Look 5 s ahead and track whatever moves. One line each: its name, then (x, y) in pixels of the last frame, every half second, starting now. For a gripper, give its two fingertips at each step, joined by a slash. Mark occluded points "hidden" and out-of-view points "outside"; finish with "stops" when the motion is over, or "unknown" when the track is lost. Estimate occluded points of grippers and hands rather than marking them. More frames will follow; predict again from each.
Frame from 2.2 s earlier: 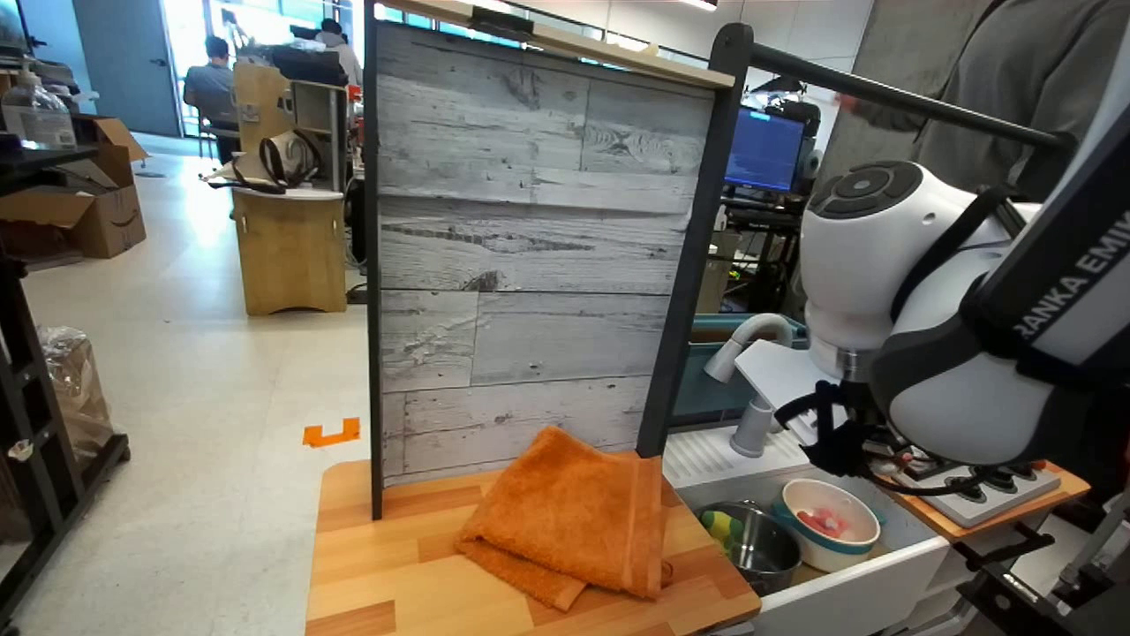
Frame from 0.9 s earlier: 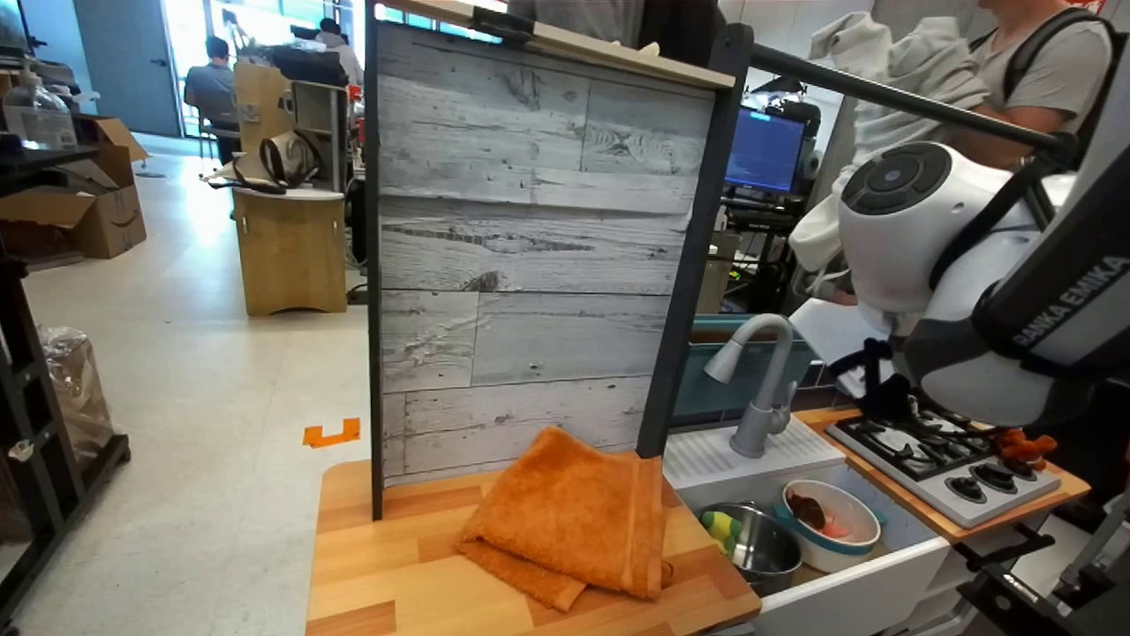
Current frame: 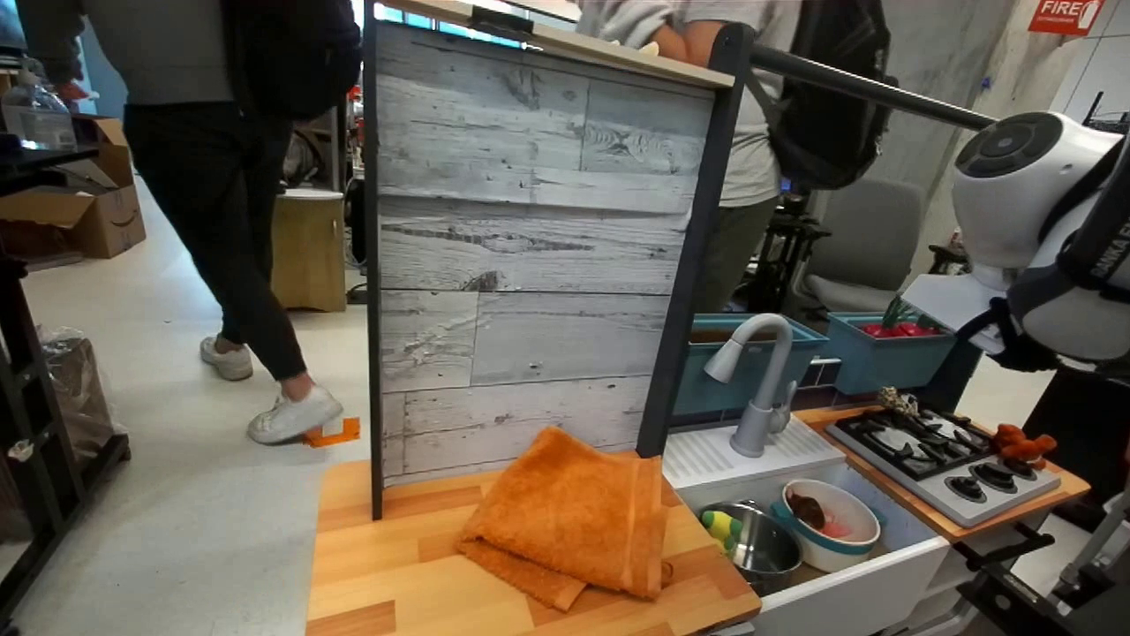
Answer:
gripper: (1069, 345)/(998, 310) (1058, 294)/(987, 269) (1010, 303)/(942, 282) (1002, 353)/(931, 340) (1012, 367)/(938, 358) (1034, 387)/(961, 398) (996, 378)/(929, 389) (952, 379)/(891, 383) (948, 392)/(891, 392) (919, 402)/(879, 402) (901, 406)/(888, 406)

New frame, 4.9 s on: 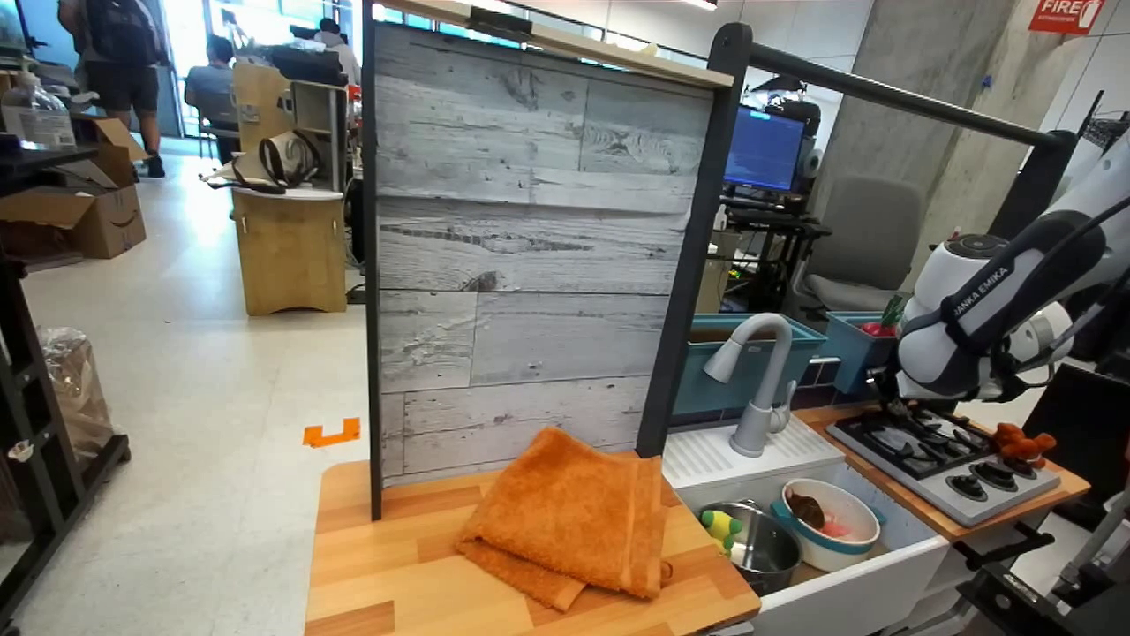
spotted beige plush toy: (895, 405) (863, 413) (834, 455) (815, 493) (792, 508) (765, 524) (742, 541) (741, 551) stops
gripper: (901, 406)/(887, 406) (870, 400)/(861, 401) (837, 456)/(829, 457) (834, 519)/(828, 523) (794, 480)/(788, 484) (758, 467)/(746, 473) (802, 480)/(770, 493) (947, 421)/(893, 426) (1055, 456)/(987, 451) (1066, 453)/(993, 437) (1062, 452)/(1002, 436)

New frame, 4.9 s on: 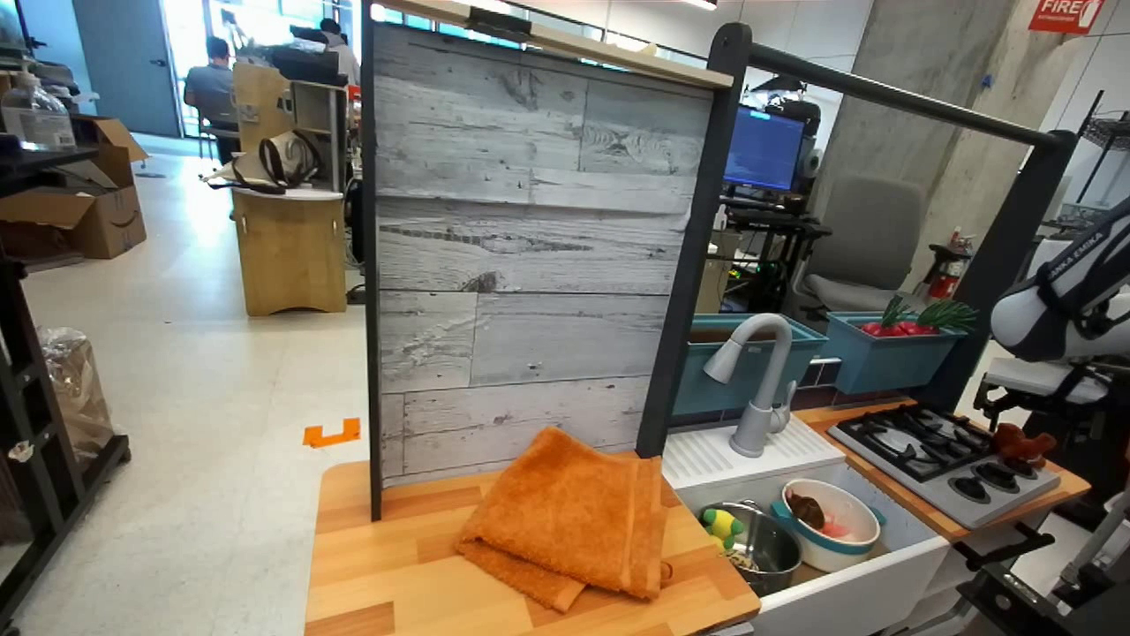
reddish-orange plush toy: (1022, 445) (1011, 442) (977, 408) (926, 397) (867, 473) (836, 507) (846, 485) (845, 504) (839, 523) stops
gripper: (1070, 449)/(1000, 431) (1026, 443)/(996, 435) (977, 408)/(968, 406) (916, 383)/(908, 381) (854, 485)/(846, 484) (818, 503)/(813, 505) (831, 472)/(826, 474) (847, 453)/(827, 465) (890, 375)/(862, 395) (915, 354)/(901, 371) (842, 341)/(834, 379)

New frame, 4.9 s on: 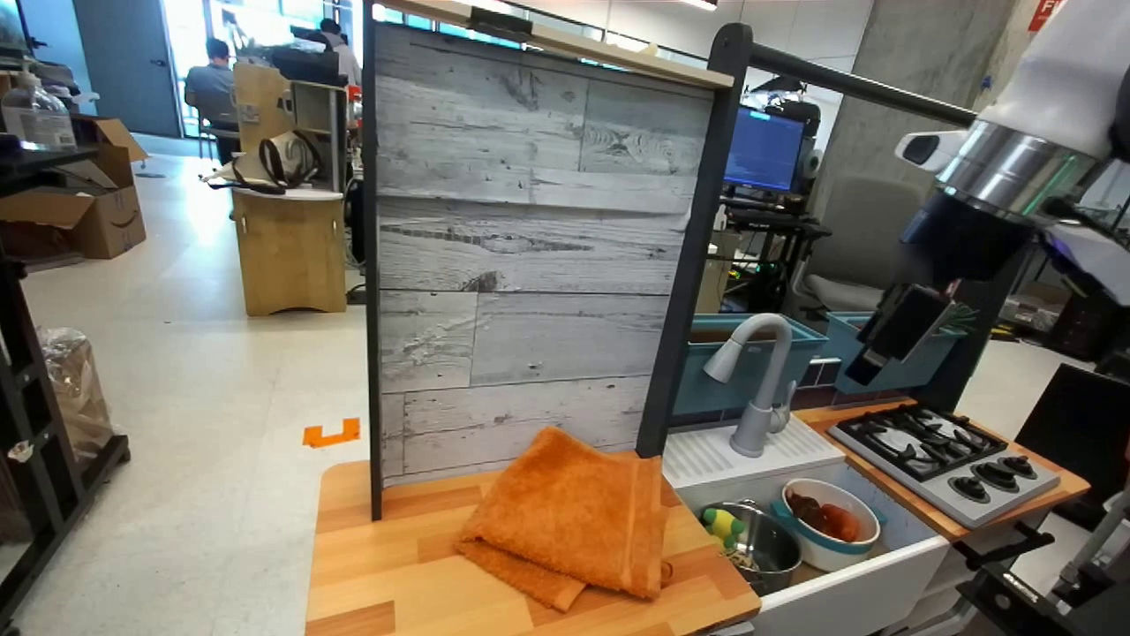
orange towel: (570, 519) (570, 519) (570, 519) (570, 519) (570, 519) (570, 519) (570, 519) (570, 519) (574, 523) (580, 531) (552, 554)
gripper: (861, 344)/(852, 379) (717, 370)/(685, 417) (711, 401)/(667, 442) (641, 397)/(570, 407) (654, 428)/(582, 439) (682, 489)/(612, 509) (638, 461)/(566, 468) (614, 475)/(539, 473) (592, 497)/(519, 504) (595, 513)/(523, 524) (584, 535)/(510, 549)

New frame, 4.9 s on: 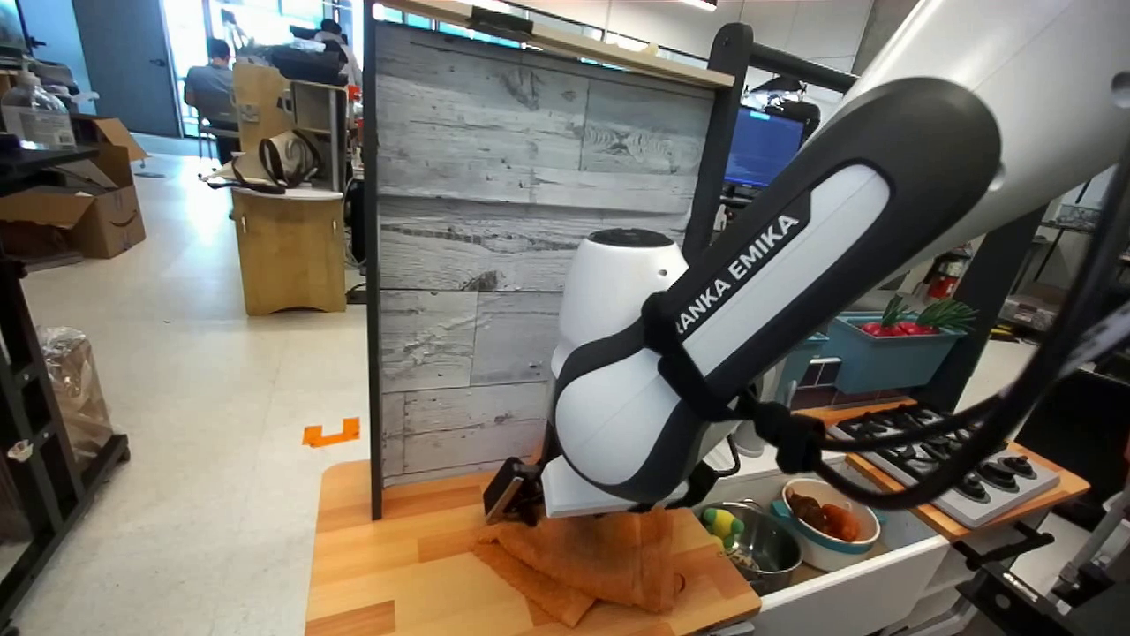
orange towel: (583, 537) (477, 594) (480, 565) (569, 511) (448, 604) (539, 533) (553, 535) (447, 612) (515, 563) (571, 522) (509, 581)
gripper: (597, 525)/(525, 536) (497, 560)/(410, 582) (508, 537)/(426, 546) (591, 483)/(523, 498) (484, 534)/(400, 569) (585, 476)/(520, 506) (585, 470)/(523, 506) (442, 556)/(350, 614) (552, 484)/(485, 522) (597, 453)/(539, 489) (486, 532)/(405, 586)

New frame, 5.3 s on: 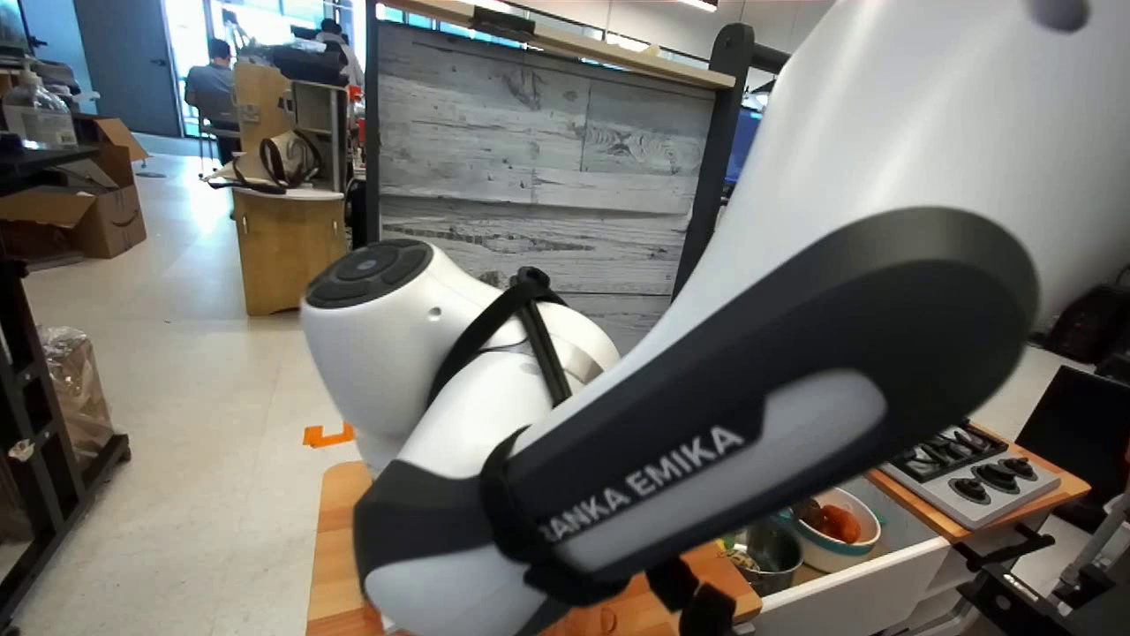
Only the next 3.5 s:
orange towel: (498, 601) (489, 609) (480, 617) (505, 627) (580, 609) (588, 608) (576, 613) hidden
gripper: (511, 533)/(430, 575) (591, 507)/(522, 524) (500, 603)/(410, 634) outside (609, 623)/(549, 620) (570, 627)/(554, 626) (522, 561)/(521, 561) (488, 497)/(487, 497)

